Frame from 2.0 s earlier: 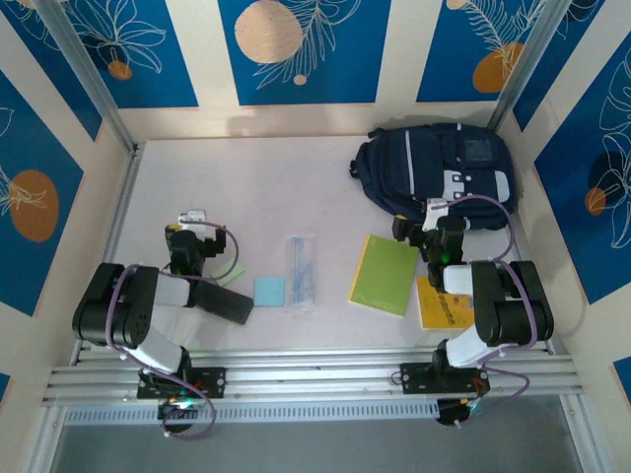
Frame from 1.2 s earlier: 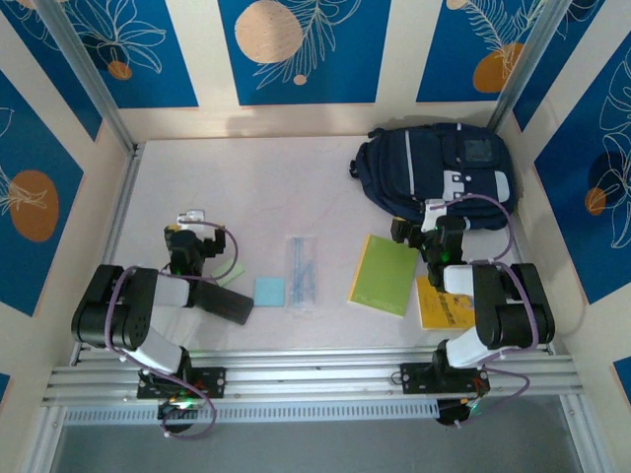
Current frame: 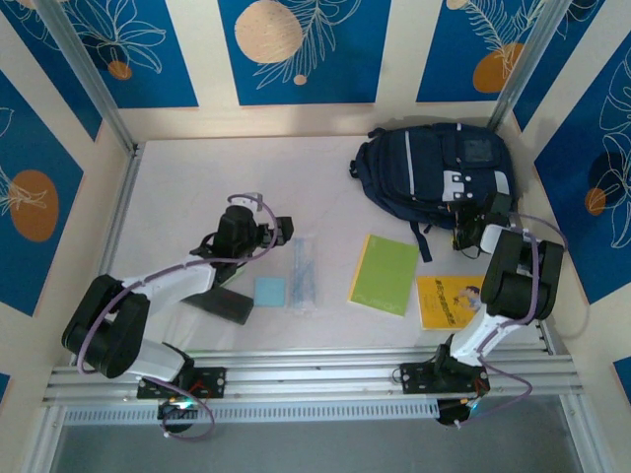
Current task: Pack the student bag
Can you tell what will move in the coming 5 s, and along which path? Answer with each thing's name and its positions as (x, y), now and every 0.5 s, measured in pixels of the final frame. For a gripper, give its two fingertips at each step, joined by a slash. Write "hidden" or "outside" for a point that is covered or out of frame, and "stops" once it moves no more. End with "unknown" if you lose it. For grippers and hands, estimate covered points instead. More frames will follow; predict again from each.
navy blue backpack: (435, 176) (429, 169) (376, 169) (341, 172) (330, 172) stops
robot's left gripper: (257, 222)/(288, 220) (278, 222)/(307, 225) (320, 221)/(341, 231) (338, 230)/(353, 238) (335, 214)/(349, 219) (333, 215)/(345, 219) (323, 216)/(323, 216) (327, 224)/(327, 224) (338, 217)/(346, 220) (340, 211)/(341, 212) (321, 216)/(321, 216)
robot's right gripper: (449, 208)/(452, 233) (441, 207)/(441, 208) (394, 194)/(394, 195) (359, 201)/(359, 201) (348, 207)/(348, 207) (348, 206)/(348, 206) (347, 205)/(347, 206) (352, 203)/(352, 203) (351, 203)/(351, 203) (349, 199)/(349, 199) (355, 198)/(355, 199)

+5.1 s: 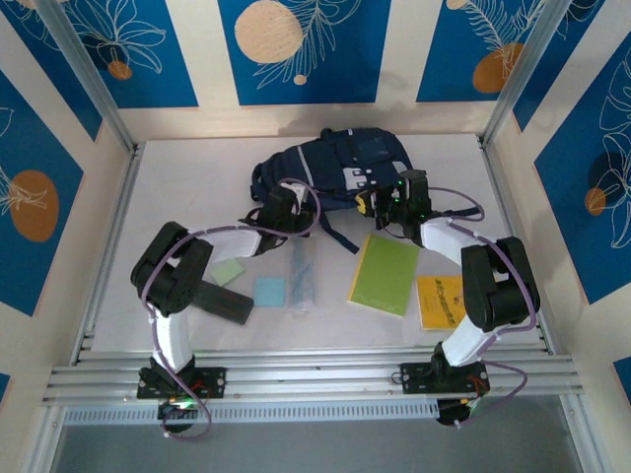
navy blue backpack: (332, 170) (336, 173) (340, 175) (345, 178) (346, 178) (351, 176) (341, 184) (335, 188) (334, 188) (332, 189) (327, 185)
clear plastic ruler set pouch: (302, 274) (302, 274) (302, 274) (302, 274) (302, 274) (302, 276) (308, 283) (313, 287) stops
robot's left gripper: (309, 217)/(310, 217) (295, 217)/(296, 218) (328, 219)/(328, 219) (328, 233)/(329, 233) (300, 232)/(301, 232) (289, 230)/(290, 230) (338, 245)/(338, 245) (352, 246)/(353, 246) (343, 250)/(344, 250) (319, 246)/(320, 247) (312, 248)/(312, 248)
robot's right gripper: (358, 199)/(358, 199) (372, 190)/(373, 191) (370, 187)/(382, 215) (333, 209)/(343, 231) (336, 221)/(337, 222) (350, 210)/(351, 210) (374, 196)/(393, 214) (358, 227)/(375, 252) (354, 231)/(355, 231) (366, 227)/(367, 228) (375, 209)/(377, 210)

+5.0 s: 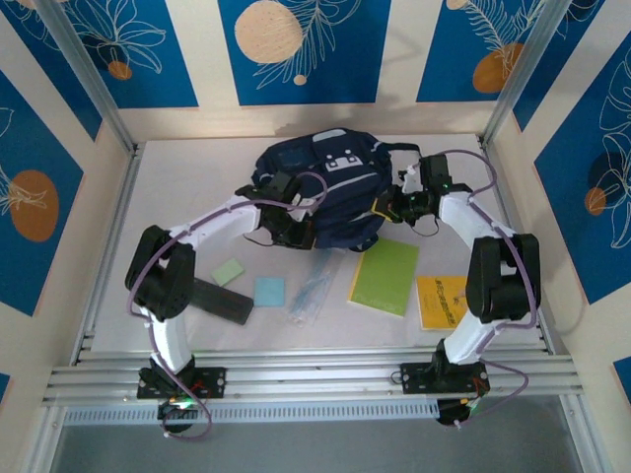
navy blue backpack: (327, 185) (324, 185) (320, 185) (320, 184) (324, 184) (320, 184) (311, 186) stops
robot's left gripper: (311, 248)/(312, 248) (346, 240)/(347, 240) (341, 245)/(342, 245) (344, 238)/(345, 238) (307, 239)/(308, 239) (270, 218)/(271, 218) (242, 208)/(258, 208) (245, 224)/(271, 221) (325, 267)/(344, 268) (346, 276)/(360, 278) (345, 280)/(358, 282)
robot's right gripper: (375, 209)/(376, 210) (373, 204)/(392, 226) (353, 218)/(369, 240) (356, 226)/(368, 245) (373, 227)/(373, 229) (359, 230)/(360, 232) (319, 236)/(330, 247) (371, 246)/(390, 260) (392, 283)/(412, 296) (390, 283)/(407, 295) (388, 275)/(400, 285)

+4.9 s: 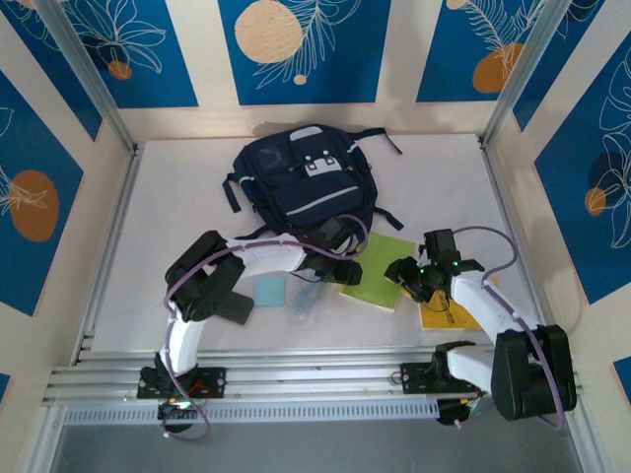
green notebook with yellow spine: (379, 271) (388, 258) (398, 245) (367, 227) (349, 236) (343, 237) (343, 227) (334, 196) (331, 191) (329, 192) (374, 187)
robot's left gripper: (345, 280)/(358, 282) (345, 280)/(358, 282) (339, 243)/(360, 242) (302, 228)/(321, 219) (299, 228)/(317, 216) (310, 236)/(325, 229) (327, 234)/(327, 233) (321, 200)/(321, 200) (318, 192)/(318, 192) (311, 196)/(314, 193) (314, 202)/(333, 199)
robot's right gripper: (388, 277)/(401, 288) (391, 278)/(391, 278) (408, 239)/(408, 239) (358, 207)/(358, 208) (360, 241)/(360, 241) (363, 249)/(363, 249) (362, 246)/(368, 250) (357, 231)/(375, 253) (333, 216)/(343, 242) (335, 213)/(335, 215) (377, 203)/(377, 203)

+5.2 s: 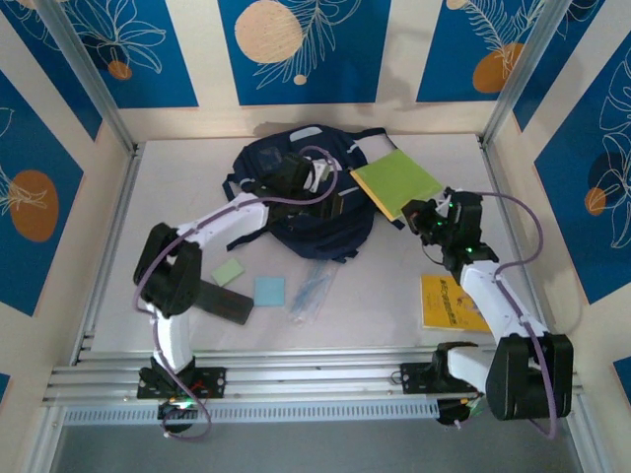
green notebook with yellow spine: (396, 184) (416, 191) (418, 193) (426, 193) (426, 195) (425, 195) (409, 194) (375, 202) (353, 207) (335, 203) (317, 198)
robot's left gripper: (318, 201)/(339, 206) (316, 214)/(334, 226) (324, 219)/(324, 219) (322, 191)/(322, 191) (324, 180)/(324, 180) (330, 194)/(330, 194) (328, 175)/(328, 175) (322, 163)/(322, 163) (322, 163)/(322, 163) (321, 164)/(321, 163) (318, 169)/(318, 169)
robot's right gripper: (401, 207)/(401, 207) (422, 214)/(422, 214) (423, 217)/(424, 217) (430, 218)/(430, 218) (429, 221)/(429, 221) (429, 222)/(429, 222) (410, 219)/(410, 220) (389, 228)/(389, 228) (356, 224)/(357, 224) (313, 199)/(313, 199) (331, 196)/(344, 215)

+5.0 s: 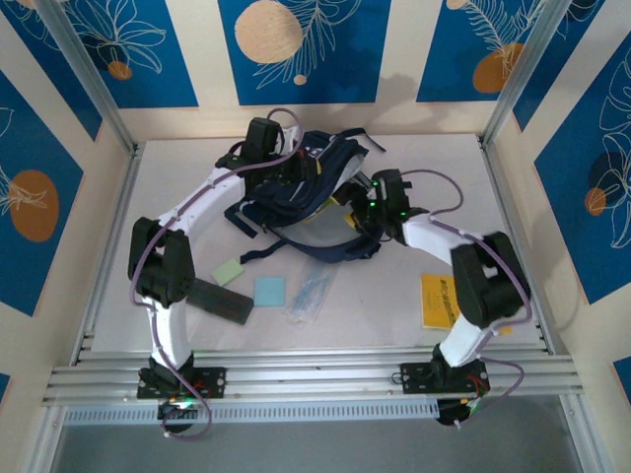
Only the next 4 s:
yellow illustrated book: (463, 304) (463, 304) (463, 304) (461, 298) (456, 288) (430, 275) (403, 263) (390, 264) (389, 259)
robot's left gripper: (318, 169)/(318, 169) (319, 190)/(319, 190) (314, 205)/(330, 204) (311, 212)/(326, 210) (310, 214)/(326, 212) (311, 215)/(326, 212) (326, 223)/(340, 221) (354, 238)/(368, 237) (353, 245)/(367, 244)
robot's right gripper: (332, 196)/(345, 214) (399, 237)/(424, 263) (432, 281)/(451, 314) (440, 303)/(452, 338) (442, 301)/(447, 315) (437, 290)/(437, 290) (417, 275)/(417, 275) (403, 281)/(403, 281) (398, 267)/(405, 274)

